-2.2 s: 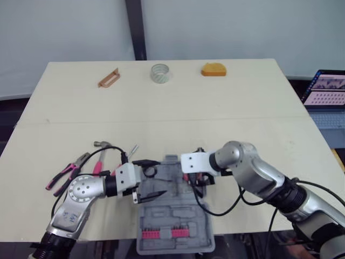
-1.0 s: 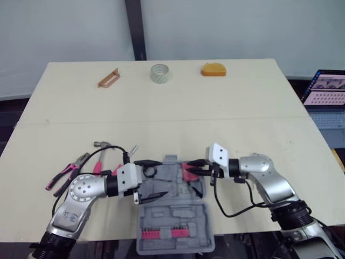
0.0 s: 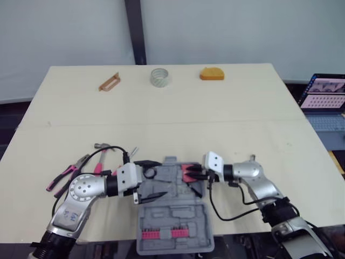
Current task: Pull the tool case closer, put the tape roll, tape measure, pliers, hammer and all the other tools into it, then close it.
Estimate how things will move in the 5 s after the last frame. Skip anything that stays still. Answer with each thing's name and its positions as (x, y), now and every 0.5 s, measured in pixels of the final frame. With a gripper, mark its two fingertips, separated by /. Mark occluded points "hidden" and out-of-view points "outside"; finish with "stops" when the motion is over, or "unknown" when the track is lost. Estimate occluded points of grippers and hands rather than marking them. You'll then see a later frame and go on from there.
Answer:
pink and black pliers: (69, 176) (69, 176) (69, 176) (68, 176) (68, 177) (67, 177) (66, 178) (66, 178) (65, 178) (71, 151) (121, 152)
black tape roll: (150, 173) (150, 173) (150, 173) (149, 173) (149, 173) (148, 173) (147, 173) (147, 173) (147, 173) (145, 173) (142, 174)
clear tester screwdriver: (253, 171) (253, 171) (253, 171) (253, 170) (252, 170) (251, 170) (250, 170) (250, 170) (250, 170) (249, 169) (246, 167)
left gripper: (162, 164)/(168, 192) (155, 159)/(162, 186) (123, 163)/(133, 185) (55, 180)/(68, 191) (5, 191)/(23, 194) (33, 178)/(52, 186) (56, 171)/(74, 181) (65, 171)/(78, 178) (65, 171)/(76, 177) (73, 144)/(83, 152) (124, 145)/(129, 156)
right gripper: (185, 168)/(185, 174) (194, 161)/(194, 166) (216, 158)/(213, 164) (260, 161)/(248, 168) (285, 161)/(269, 170) (237, 147)/(228, 165) (199, 142)/(195, 166) (185, 142)/(183, 168) (182, 139)/(181, 167) (177, 127)/(176, 156) (162, 134)/(163, 161)

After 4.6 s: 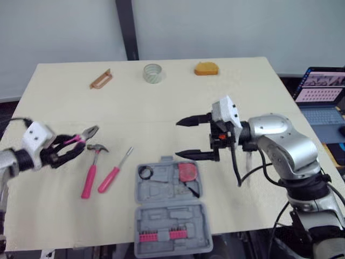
pink and black pliers: (73, 144) (133, 154) (137, 156) (141, 158) (144, 158) (152, 169) (157, 180) (160, 184) (162, 187) stops
left gripper: (75, 137)/(85, 146) (136, 147)/(141, 158) (142, 149)/(145, 163) (148, 152)/(149, 169) (147, 147)/(149, 169) (128, 158)/(131, 186) (116, 168)/(119, 197) stops
right gripper: (176, 124)/(175, 153) (159, 137)/(161, 163) (157, 145)/(157, 162) (154, 153)/(154, 161) (157, 154)/(157, 159) (163, 164)/(163, 170) (168, 175)/(168, 180) (171, 179)/(171, 185) (172, 183)/(172, 189) (172, 183)/(172, 190) (169, 177)/(171, 191)

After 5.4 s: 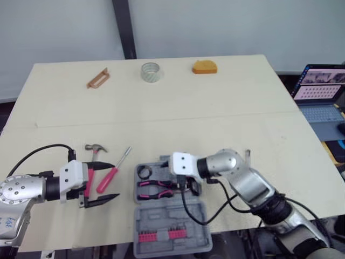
left gripper: (115, 166)/(120, 194) (119, 168)/(123, 196) (119, 169)/(123, 196) (119, 168)/(123, 195) (120, 166)/(124, 194) (121, 163)/(126, 190) (92, 168)/(103, 190) (57, 174)/(73, 190) (42, 177)/(61, 191) (66, 178)/(81, 193) (114, 200)/(119, 207)
right gripper: (161, 166)/(165, 186) (156, 178)/(157, 181) (155, 180)/(157, 183) (156, 181)/(158, 184) (157, 182)/(159, 185) (164, 170)/(165, 172) (204, 168)/(200, 173) (253, 170)/(242, 177) (277, 166)/(263, 177) (260, 162)/(248, 174) (223, 186)/(220, 191)

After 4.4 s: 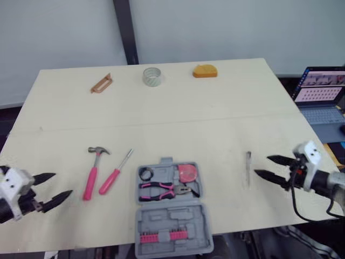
grey tool case: (172, 210) (173, 210) (174, 209) (175, 208) (174, 202) (175, 193) (176, 188) (177, 186) (177, 184) stops
pink tape measure: (187, 173) (188, 173) (189, 173) (190, 172) (191, 168) (192, 161) (192, 157) (192, 156) stops
pink and black pliers: (164, 192) (165, 191) (166, 190) (167, 189) (168, 185) (169, 176) (170, 172) (170, 171) stops
black tape roll: (146, 174) (147, 174) (148, 173) (149, 172) (151, 167) (153, 160) (153, 157) (153, 155) (154, 154) stops
left gripper: (56, 174)/(73, 190) (105, 196)/(111, 204) (137, 208)/(137, 210) (143, 204)/(143, 206) (146, 196)/(146, 198) (147, 186)/(148, 189) (149, 182)/(150, 184) (149, 181)/(150, 183) stops
right gripper: (267, 157)/(253, 170) (230, 181)/(225, 187) (206, 196)/(206, 198) (203, 197)/(203, 199) (202, 194)/(202, 196) (202, 186)/(202, 188) (203, 181)/(203, 183) (203, 179)/(203, 181) (203, 177)/(203, 180) stops

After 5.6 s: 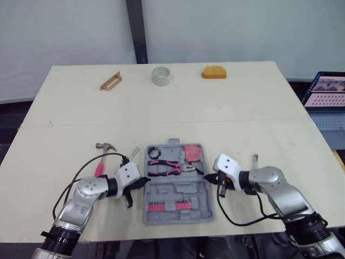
clear tester screwdriver: (254, 172) (254, 172) (254, 172) (253, 171) (252, 170) (250, 169) (249, 168) (249, 168) (252, 169) stops
left gripper: (150, 179)/(150, 180) (150, 179)/(150, 180) (150, 179)/(150, 180) (149, 179)/(149, 181) (118, 167)/(125, 175) (73, 165)/(88, 174) (30, 175)/(53, 180) (16, 177)/(41, 181) (20, 174)/(45, 177) (24, 170)/(49, 174) (30, 163)/(54, 169)
right gripper: (203, 176)/(203, 178) (203, 176)/(203, 179) (203, 177)/(203, 179) (206, 179)/(206, 181) (230, 164)/(226, 171) (261, 155)/(252, 164) (289, 158)/(274, 164) (299, 158)/(282, 163) (298, 155)/(280, 161) (297, 153)/(278, 159) (287, 155)/(268, 159)

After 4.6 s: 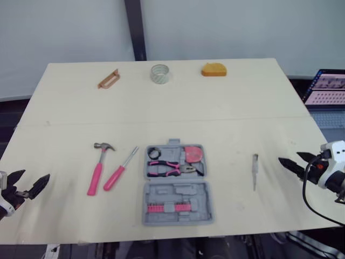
clear tester screwdriver: (255, 171) (252, 169) (254, 169) (254, 169) (254, 169) (252, 168) (241, 159) (200, 163) (174, 175) (167, 183) (165, 183)
left gripper: (25, 169)/(50, 174) (31, 162)/(55, 168) (121, 147)/(132, 170) (161, 149)/(166, 178) (170, 148)/(174, 177) (170, 147)/(175, 176) (168, 150)/(173, 179) (140, 169)/(147, 197) (121, 181)/(133, 207) (113, 185)/(128, 209) (112, 184)/(128, 208)
right gripper: (296, 153)/(278, 158) (284, 155)/(266, 160) (261, 166)/(246, 163) (260, 169)/(246, 167) (257, 168)/(242, 166) (253, 167)/(247, 167) (243, 159)/(239, 161) (202, 164)/(200, 170) (176, 174)/(175, 181) (166, 180)/(166, 185) (164, 181)/(164, 185)

